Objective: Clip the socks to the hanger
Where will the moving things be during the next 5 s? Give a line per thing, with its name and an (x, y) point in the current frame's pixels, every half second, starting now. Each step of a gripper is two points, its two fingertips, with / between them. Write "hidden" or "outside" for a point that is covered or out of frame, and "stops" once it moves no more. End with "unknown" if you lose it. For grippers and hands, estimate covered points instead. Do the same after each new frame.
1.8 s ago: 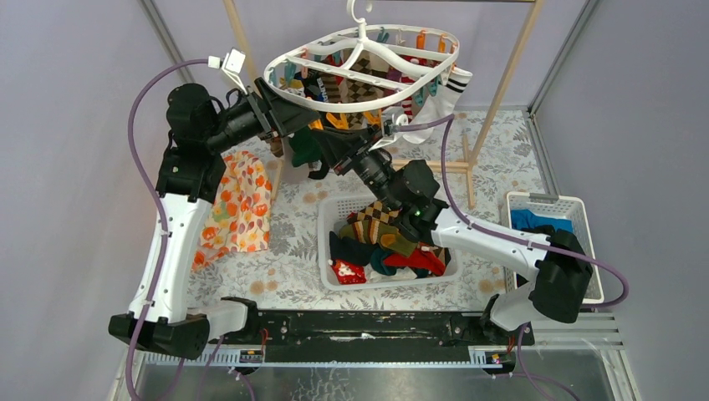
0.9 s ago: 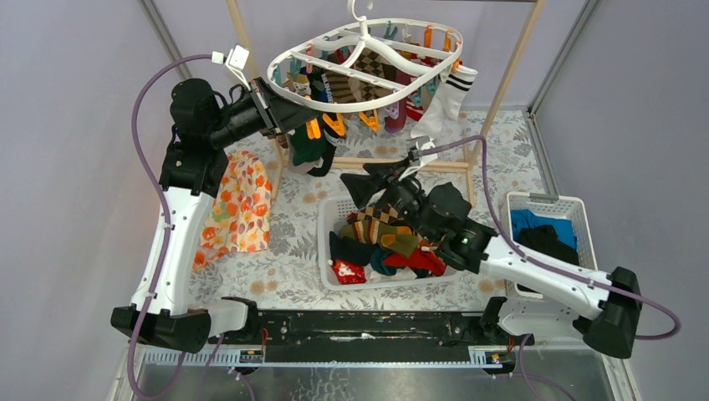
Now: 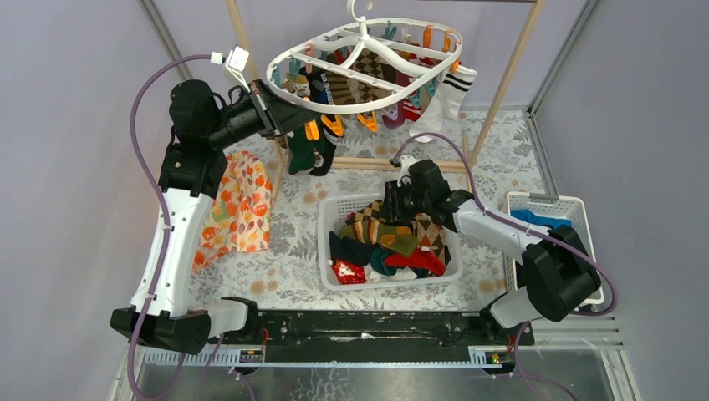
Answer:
brown and tan checkered sock: (379, 217) (376, 213) (384, 213) (374, 217) (371, 232) (373, 241) (369, 241) (369, 243) (369, 243) (366, 242) (359, 233)
robot's right gripper: (379, 214)/(388, 212) (378, 188)/(378, 188) (395, 186)/(395, 186) (377, 213)/(377, 213) (379, 225)/(379, 225) (407, 229)/(424, 225) (367, 254)/(379, 238) (360, 253)/(370, 235) (368, 248)/(369, 247) (370, 241)/(370, 241) (359, 225)/(359, 225)

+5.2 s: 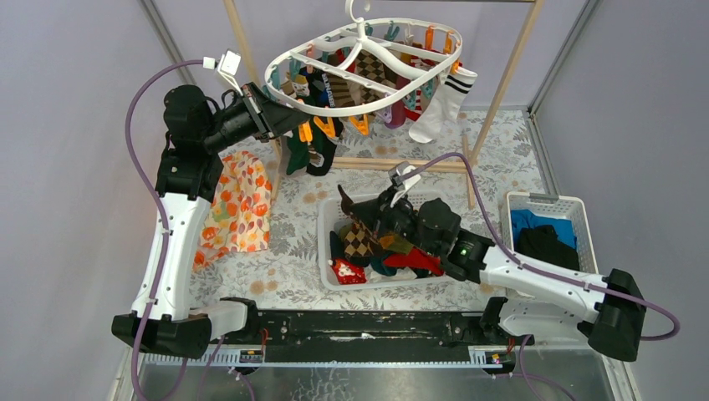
brown and tan checkered sock: (354, 225) (338, 200) (321, 181) (319, 185) (317, 186) (316, 184) (313, 183) (311, 183) (312, 182) (310, 178) (310, 158)
robot's left gripper: (306, 115)/(308, 114) (306, 117)/(308, 116) (306, 118)/(308, 117) (305, 117)/(306, 116) (303, 115)/(305, 115) (303, 116)/(305, 116) (303, 115)/(305, 115) (299, 115)/(308, 115) (295, 123)/(307, 125) (301, 131)/(303, 131) (296, 125)/(298, 125)
robot's right gripper: (351, 206)/(351, 206) (328, 164)/(328, 164) (317, 144)/(317, 144) (311, 150)/(311, 150) (309, 153)/(309, 153) (308, 150)/(308, 150) (305, 145)/(305, 145) (303, 145)/(303, 145) (303, 141)/(303, 141) (293, 151)/(309, 149) (328, 167)/(343, 163)

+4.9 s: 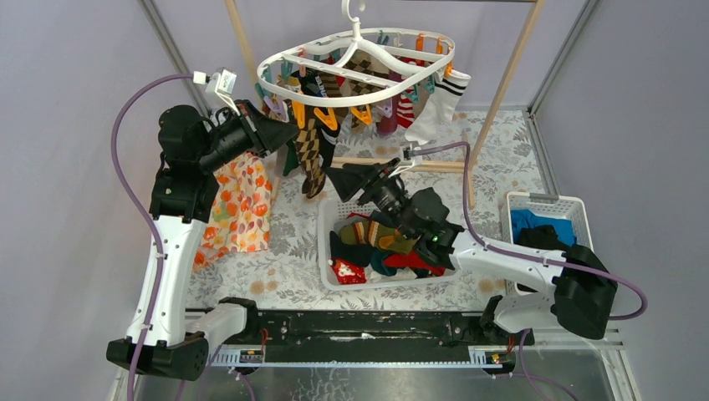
dark green sock: (292, 152) (291, 151) (292, 151) (292, 152) (292, 152) (292, 152) (292, 150) (290, 141) (286, 139) stops
robot's left gripper: (297, 126)/(298, 126) (293, 124)/(295, 124) (292, 122)/(294, 122) (292, 122)/(294, 122) (292, 123)/(294, 123) (292, 123)/(294, 123) (292, 123)/(294, 123) (284, 122)/(297, 123) (289, 122)/(304, 121) (297, 114)/(309, 110) (303, 107)/(311, 104)
robot's right gripper: (327, 169)/(343, 165) (315, 155)/(317, 147) (314, 150)/(314, 142) (319, 147)/(320, 139) (321, 144)/(322, 137) (326, 134)/(326, 126) (327, 122)/(326, 115) (325, 121)/(325, 120) (311, 127)/(312, 126) (307, 125)/(309, 124) (303, 122)/(306, 121)

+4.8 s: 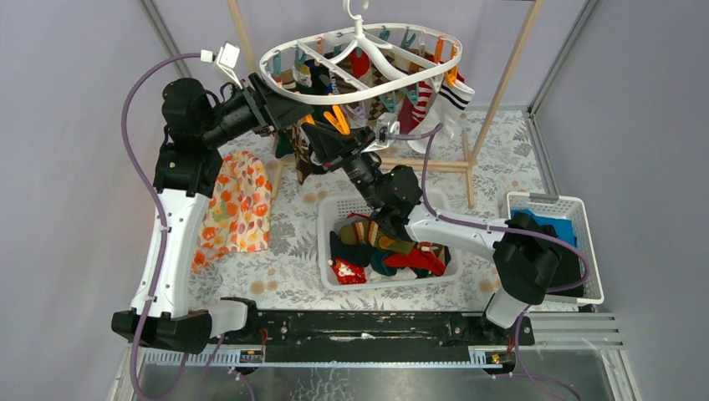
olive striped sock: (384, 236) (384, 236) (384, 236) (384, 236) (384, 236) (384, 236) (384, 234) (391, 229) (401, 233) (410, 238) (409, 240)
robot's right gripper: (304, 124)/(306, 122) (303, 123)/(305, 121) (315, 146)/(343, 133) (388, 187)/(420, 187) (396, 235)/(421, 230) (360, 236)/(380, 223) (383, 230)/(383, 230) (390, 223)/(390, 223) (414, 238)/(414, 238) (413, 232)/(431, 228) (387, 247)/(402, 233)

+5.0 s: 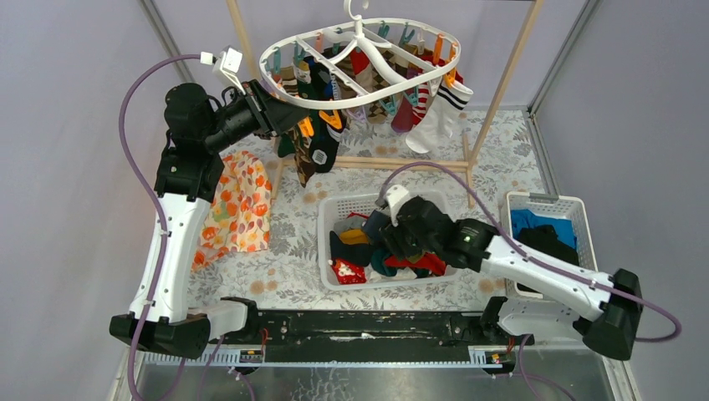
olive striped sock: (409, 240) (408, 236) (407, 235) (408, 235) (406, 235) hidden (393, 228) (375, 201) (346, 228) (330, 197) (322, 181)
robot's right gripper: (388, 246)/(404, 232) (407, 239)/(428, 233) (412, 247)/(413, 247) (416, 234)/(432, 230) (387, 233)/(404, 219) (397, 237)/(403, 225) (398, 221)/(398, 221) (367, 185)/(367, 185) (327, 196)/(327, 196) (325, 159)/(325, 159) (322, 151)/(322, 151)

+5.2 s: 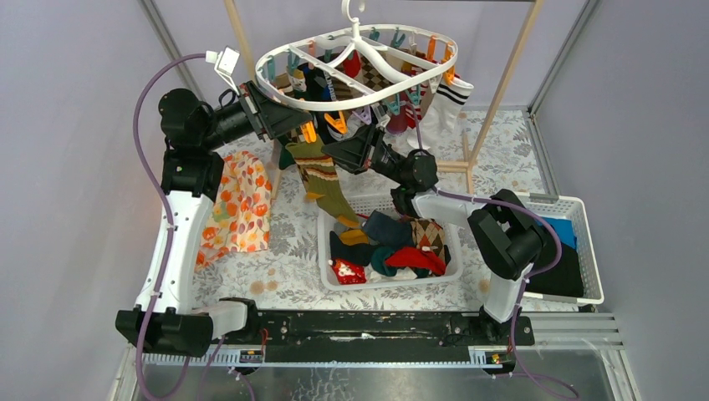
dark green sock: (285, 145) (282, 144) (282, 144) (282, 144) (282, 144) (282, 144) (283, 144) (286, 145) (288, 146) (291, 149) (301, 153)
brown and tan checkered sock: (305, 160) (301, 158) (303, 158) (305, 158) (304, 159) (303, 159) (306, 160) (309, 160) (311, 162) (311, 164) (320, 166)
olive striped sock: (321, 182) (321, 181) (322, 181) (323, 180) (323, 176) (322, 171) (320, 174) (316, 171) (318, 173) (329, 164) (341, 162)
robot's left gripper: (309, 113)/(311, 114) (309, 113)/(310, 113) (308, 112)/(309, 113) (308, 114)/(309, 114) (309, 114)/(310, 115) (309, 114)/(310, 115) (308, 114)/(309, 115) (298, 116)/(303, 118) (269, 126)/(281, 129) (245, 166)/(270, 168) (256, 204)/(281, 202)
robot's right gripper: (321, 148)/(321, 148) (319, 146)/(319, 146) (322, 152)/(322, 152) (322, 147)/(322, 147) (322, 141)/(322, 141) (320, 137)/(320, 137) (317, 136)/(317, 136) (315, 136)/(313, 138) (330, 164)/(329, 174) (379, 195)/(398, 200) (462, 195)/(495, 204)

